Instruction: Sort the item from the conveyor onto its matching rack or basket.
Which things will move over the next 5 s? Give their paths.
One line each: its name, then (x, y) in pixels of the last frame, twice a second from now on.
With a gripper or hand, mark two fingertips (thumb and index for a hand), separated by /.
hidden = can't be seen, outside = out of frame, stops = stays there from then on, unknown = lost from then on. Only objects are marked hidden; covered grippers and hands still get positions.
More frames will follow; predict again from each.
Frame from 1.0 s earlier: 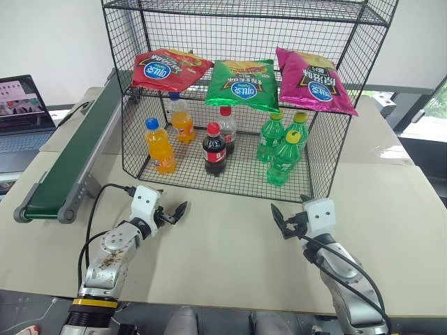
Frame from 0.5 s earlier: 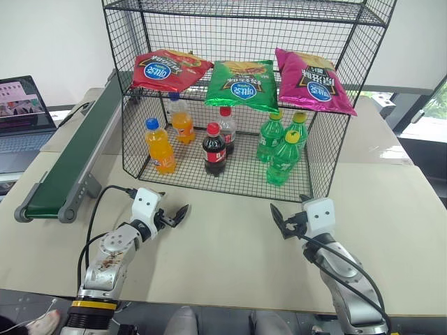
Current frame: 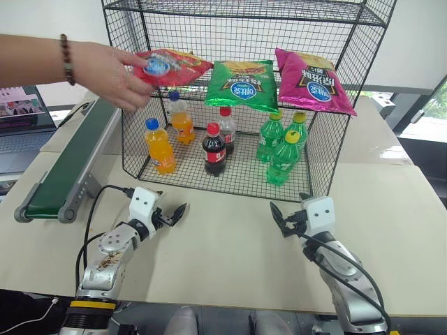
red chip bag: (170, 68) (38, 75) (97, 55) (106, 87) (89, 107) (81, 126) (65, 148) (45, 179) (32, 201) (42, 181) (100, 105)
left gripper: (186, 203)/(163, 192) (185, 202)/(161, 191) (183, 203)/(158, 191) (173, 203)/(148, 194) (146, 189)/(122, 188) (42, 188)/(37, 191) (20, 197)/(31, 223) (27, 195)/(36, 221) (24, 198)/(30, 218) (29, 184)/(31, 191) (106, 99)/(106, 106)
right gripper: (270, 202)/(300, 193) (270, 201)/(299, 193) (268, 201)/(297, 193) (264, 201)/(292, 190) (252, 195)/(277, 174) (213, 195)/(228, 161) (196, 190)/(205, 149) (191, 192)/(198, 147) (192, 196)/(196, 148) (194, 188)/(202, 143) (210, 156)/(232, 118)
human hand: (148, 64)/(154, 88) (8, 43)/(18, 61) (94, 58)/(89, 56) (101, 85)/(108, 96) outside outside outside outside outside outside outside

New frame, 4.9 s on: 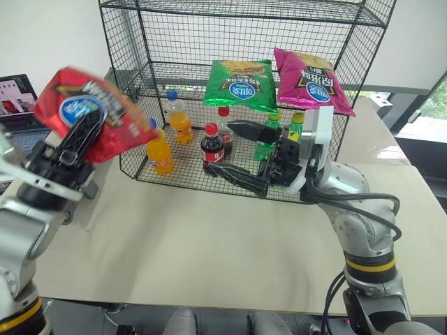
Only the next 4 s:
red chip bag: (93, 115) (131, 65) (143, 76) (153, 61) (157, 82) (167, 70) stops
left gripper: (98, 111)/(98, 118) (137, 52)/(138, 60) (149, 70)/(149, 77) (146, 49)/(146, 57) (146, 80)/(146, 86) (158, 66)/(158, 72) (159, 42)/(159, 78) (164, 113)/(155, 129) (174, 161)/(149, 164)
right gripper: (208, 165)/(227, 124) (219, 124)/(252, 91) (226, 122)/(261, 91) (224, 121)/(259, 89) (225, 121)/(259, 90) (224, 115)/(261, 84) (224, 115)/(262, 84) (232, 157)/(262, 129) (238, 181)/(265, 157)

